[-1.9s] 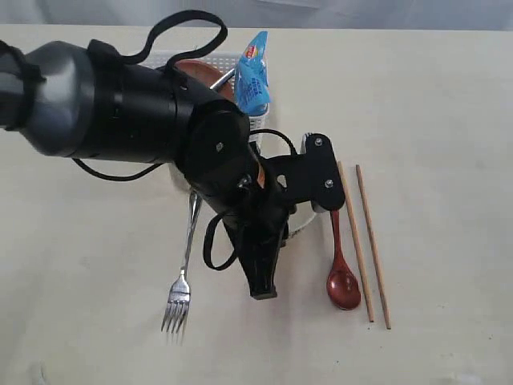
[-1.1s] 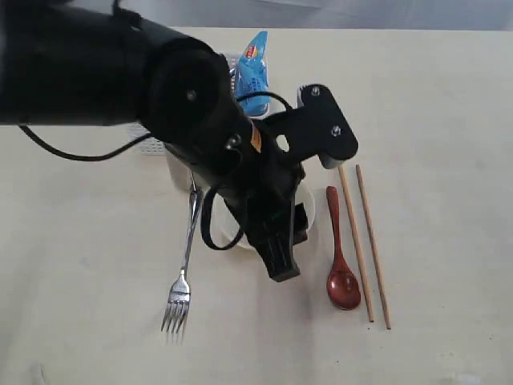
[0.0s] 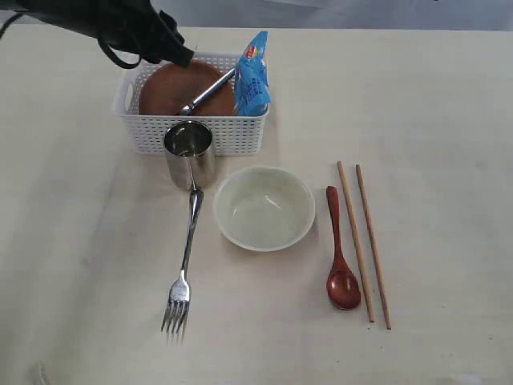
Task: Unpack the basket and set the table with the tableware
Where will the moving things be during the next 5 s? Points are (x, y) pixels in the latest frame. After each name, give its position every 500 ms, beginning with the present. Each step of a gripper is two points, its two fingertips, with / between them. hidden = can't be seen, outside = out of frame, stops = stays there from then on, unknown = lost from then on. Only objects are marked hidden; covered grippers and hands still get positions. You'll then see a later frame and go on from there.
steel table knife: (194, 103) (194, 103) (194, 103) (194, 103) (193, 101) (187, 66) (153, 20) (127, 79) (112, 194) (113, 262) (140, 262)
robot's left gripper: (157, 32)/(184, 50) (196, 66)/(218, 80) (198, 84)/(218, 99) (200, 87)/(218, 102) (206, 92)/(211, 96) (204, 54)/(210, 58) outside/(178, 4) (118, 47)/(127, 50) (85, 176)/(95, 176) (123, 236)/(132, 236) (144, 245)/(153, 245)
robot's right gripper: outside outside outside outside outside outside outside outside (369, 2)/outside (369, 25)/(403, 18) (369, 21)/(403, 15)

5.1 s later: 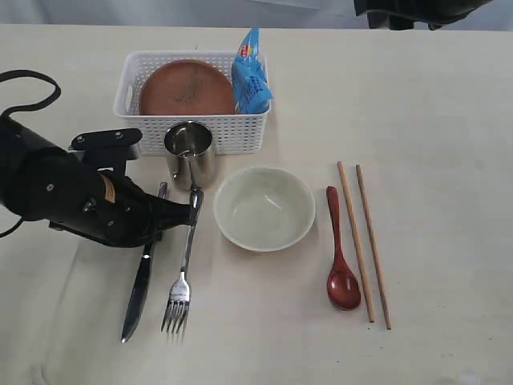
robot's left gripper: (150, 239)/(159, 239) (154, 236)/(162, 236) (140, 236)/(171, 237) (120, 173)/(152, 184) (82, 60)/(119, 74) (79, 8)/(110, 12) (102, 21)/(130, 27) (83, 41)/(107, 40) (98, 61)/(120, 60) (116, 70)/(128, 68) (126, 58)/(127, 57)
robot's right gripper: (369, 21)/(403, 15) (369, 21)/(403, 15) (369, 23)/(403, 17) (369, 23)/(403, 17) (369, 23)/(403, 17) (368, 20)/(400, 14) (316, 59)/(341, 53) (251, 42)/(275, 34) (246, 60)/(270, 51) stops

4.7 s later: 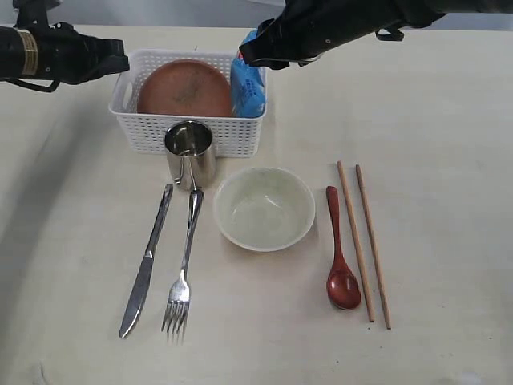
white plastic basket: (190, 103) (195, 101) (199, 99) (196, 93) (199, 91) (200, 91) (202, 93) (216, 87) (219, 77) (205, 87) (206, 84)
blue chip bag: (248, 79) (251, 82) (254, 85) (248, 80) (249, 79) (250, 79) (251, 80) (269, 71) (268, 57) (240, 63) (237, 67)
brown round plate: (185, 95) (191, 92) (196, 90) (193, 83) (195, 82) (196, 83) (198, 84) (211, 78) (209, 70) (200, 77) (198, 76)
robot's left gripper: (123, 63)/(125, 63) (126, 53)/(127, 52) (141, 46)/(142, 46) (143, 37)/(144, 37) (147, 37)/(148, 37) (149, 39)/(150, 38) (150, 40)/(151, 40) (154, 41)/(155, 41) (153, 43)/(155, 43) (143, 47)/(164, 42) (133, 39)/(154, 33)
robot's right gripper: (246, 60)/(270, 52) (249, 56)/(272, 47) (269, 59)/(293, 53) (270, 80)/(293, 76) (265, 74)/(287, 74) (269, 69)/(281, 70) (270, 79)/(285, 81) (285, 67)/(291, 69) (271, 46)/(275, 46) (250, 63)/(273, 63) (243, 13)/(268, 10)

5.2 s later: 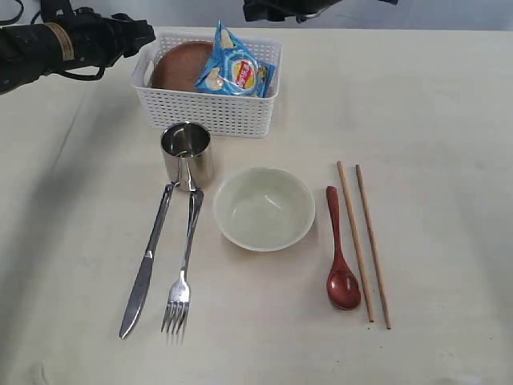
blue chip bag: (236, 69) (236, 70) (237, 73) (236, 63) (284, 71) (391, 140) (404, 157) (412, 164) stops
robot's left gripper: (133, 40)/(154, 34) (143, 38)/(163, 33) (145, 38)/(165, 33) (145, 38)/(165, 33) (145, 38)/(165, 33) (154, 40)/(173, 37) (155, 31)/(175, 30) (170, 22)/(200, 25) outside outside/(176, 6) (168, 27)/(191, 47)
robot's right gripper: (242, 15)/(268, 13) (199, 44)/(239, 37) (208, 53)/(247, 47) (227, 51)/(228, 51) outside (369, 121)/(370, 121) (389, 129)/(399, 128) (383, 104)/(422, 97) (385, 94)/(425, 85) stops

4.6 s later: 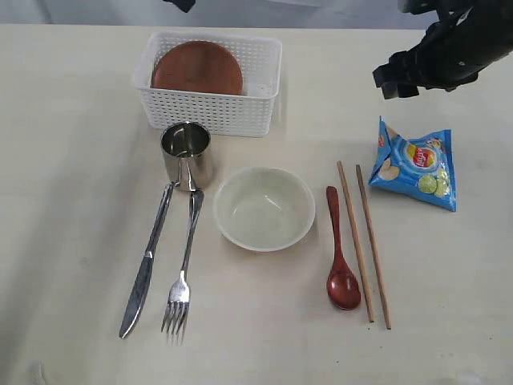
brown round plate: (197, 75) (196, 75) (195, 74) (193, 74) (197, 72) (201, 70) (191, 56) (183, 42) (199, 68) stops
robot's left gripper: outside/(191, 8) (166, 34)/(189, 54) (165, 43)/(187, 64) (166, 51)/(188, 71) (173, 57)/(177, 61) (176, 39)/(178, 40) (173, 18)/(174, 18) outside outside (178, 32)/(200, 51) (165, 34)/(188, 55)
robot's right gripper: (385, 94)/(425, 84) (385, 94)/(424, 84) (385, 93)/(424, 84) (385, 92)/(424, 83) (385, 91)/(424, 81) (385, 88)/(425, 78) (393, 50)/(436, 39) (364, 33)/(403, 23) (303, 54)/(331, 47) (299, 62)/(325, 54) (297, 66)/(323, 57)

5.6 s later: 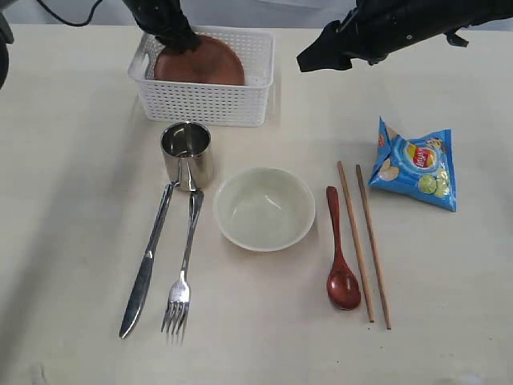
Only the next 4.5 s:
brown round plate: (200, 71) (198, 51) (197, 31) (235, 16) (273, 2) (294, 46) (315, 91) (315, 115) (311, 127) (308, 131)
robot's left gripper: (182, 49)/(190, 56) (182, 29)/(184, 30) outside outside outside outside outside stops
robot's right gripper: (298, 66)/(323, 57) (299, 65)/(321, 57) (298, 49)/(322, 43) outside/(310, 7) outside (375, 8)/(381, 16) (339, 94)/(347, 100) (323, 117)/(332, 123) (328, 128)/(348, 138) (354, 91)/(381, 107)

